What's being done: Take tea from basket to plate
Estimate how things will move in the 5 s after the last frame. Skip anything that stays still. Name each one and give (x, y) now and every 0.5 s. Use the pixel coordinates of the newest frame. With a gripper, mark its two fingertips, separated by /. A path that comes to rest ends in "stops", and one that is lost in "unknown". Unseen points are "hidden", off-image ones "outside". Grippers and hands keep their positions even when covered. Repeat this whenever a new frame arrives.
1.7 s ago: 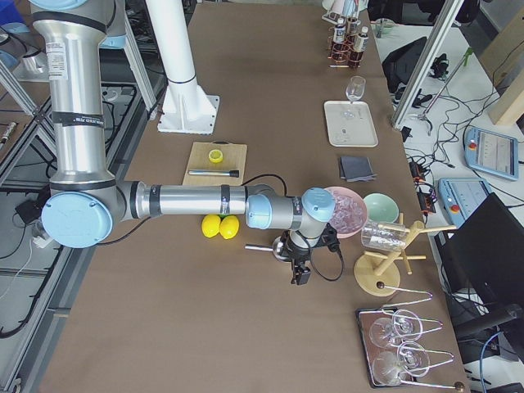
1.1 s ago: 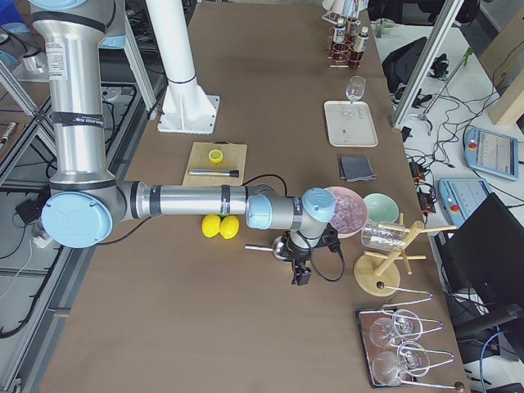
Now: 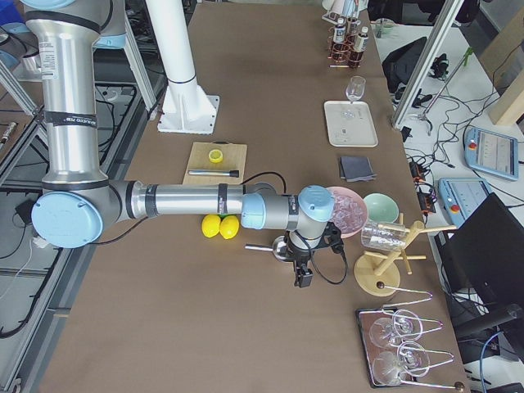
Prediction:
copper wire basket: (346, 45) (346, 45) (346, 45) (346, 45) (346, 45) (346, 45) (346, 45) (345, 45) (344, 42) (342, 39) (334, 40)
tea bottle with white cap: (358, 47) (358, 47) (358, 47) (358, 47) (358, 47) (358, 47) (358, 47) (358, 47) (357, 45) (355, 43) (348, 44)
tea bottle with white cap: (338, 40) (338, 40) (338, 40) (338, 40) (338, 40) (338, 40) (338, 40) (338, 40) (337, 37) (337, 34) (327, 34)
tea bottle with white cap: (350, 35) (350, 35) (350, 35) (350, 35) (350, 35) (350, 35) (350, 35) (350, 35) (350, 33) (349, 31) (339, 31)
left gripper: (302, 287)/(296, 285) (292, 294)/(287, 291) (283, 301)/(279, 296) stops

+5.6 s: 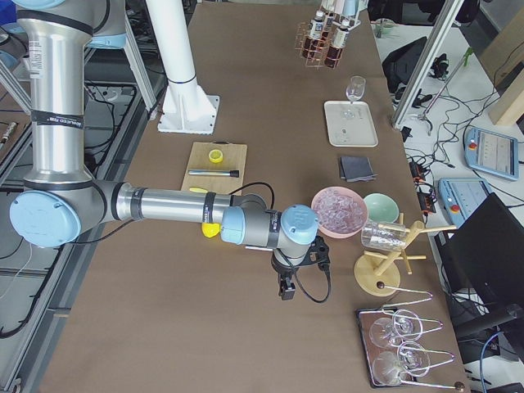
copper wire basket: (321, 42) (311, 56) (301, 71) (292, 83) (285, 91) (278, 98) (272, 103) stops
tea bottle with white cap: (337, 45) (325, 62) (313, 78) (303, 92) (296, 100) (289, 107) (283, 112) stops
tea bottle with white cap: (313, 35) (303, 50) (293, 66) (283, 79) (276, 86) (269, 93) (263, 98) stops
tea bottle with white cap: (326, 33) (319, 46) (311, 58) (304, 69) (297, 77) (290, 83) (284, 88) stops
left gripper: (285, 300)/(281, 296) (282, 302)/(278, 297) (279, 305)/(276, 299) (276, 308)/(273, 302) (270, 312)/(268, 305) (267, 313)/(265, 307) (266, 312)/(265, 305) (281, 295)/(280, 288) (292, 251)/(293, 245) (303, 198)/(305, 194) (312, 147)/(316, 145)
right gripper: outside outside outside (295, 35)/(300, 35) (286, 43)/(292, 43) (279, 49)/(284, 49) (273, 55)/(278, 55) stops

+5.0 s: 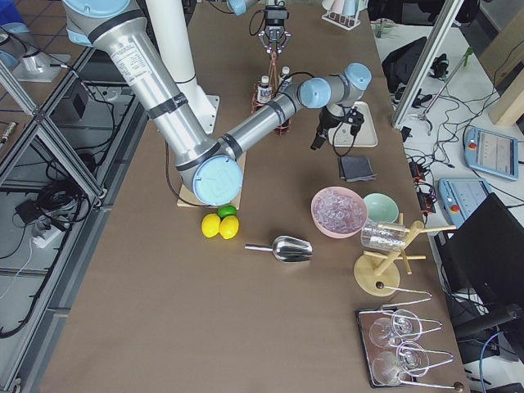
copper wire basket: (271, 104) (271, 104) (271, 104) (271, 104) (271, 104) (271, 103) (272, 102) (273, 101) (278, 90) (288, 73) (301, 52)
tea bottle with white cap: (282, 113) (282, 113) (282, 113) (282, 113) (282, 113) (289, 105) (297, 94) (306, 84) (344, 104) (358, 114) (361, 119)
tea bottle with white cap: (263, 98) (263, 98) (263, 98) (263, 98) (263, 98) (263, 98) (264, 97) (265, 96) (269, 88) (282, 71) (298, 52)
tea bottle with white cap: (284, 88) (284, 88) (284, 88) (284, 88) (284, 88) (284, 88) (283, 88) (283, 88) (289, 80) (300, 63) (313, 43)
left gripper: (313, 149)/(317, 147) (301, 127)/(306, 125) (290, 105)/(294, 104) (284, 96)/(289, 95) (283, 96)/(288, 96) (288, 88)/(294, 88) (297, 76)/(302, 76) (306, 64)/(311, 64) (343, 87)/(350, 87) (357, 98)/(364, 98) (359, 102)/(367, 102)
right gripper: (271, 54)/(277, 54) (271, 54)/(277, 54) (271, 54)/(277, 54) (271, 54)/(277, 54) (271, 54)/(277, 54) (271, 53)/(277, 53) (270, 52)/(276, 52) (270, 51)/(276, 51) (276, 41)/(282, 41) (289, 23)/(294, 23) (305, 3)/(309, 3)

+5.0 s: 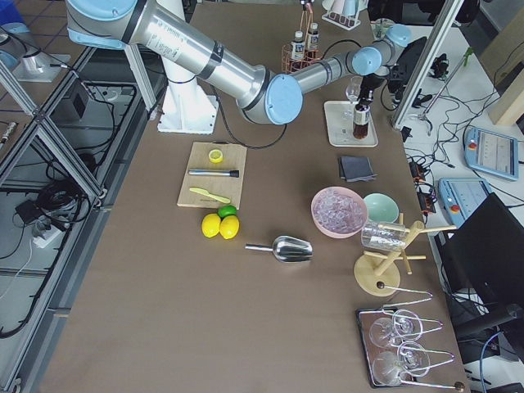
copper wire basket: (300, 53) (313, 43) (326, 33) (336, 28) (342, 33) (344, 38) (342, 44) stops
tea bottle with white cap: (297, 52) (308, 40) (319, 29) (328, 22) (336, 27) (339, 33) (338, 38) stops
tea bottle with white cap: (312, 44) (322, 33) (331, 22) (341, 17) (350, 24) (353, 30) (349, 34) stops
left gripper: (359, 102)/(367, 102) (356, 101)/(364, 101) (353, 99)/(361, 100) (351, 99)/(359, 99) (351, 101)/(359, 101) (350, 103)/(358, 103) (348, 107)/(354, 105) (325, 139)/(330, 137) (298, 177)/(302, 174) (278, 217)/(281, 213) (262, 258)/(263, 254)

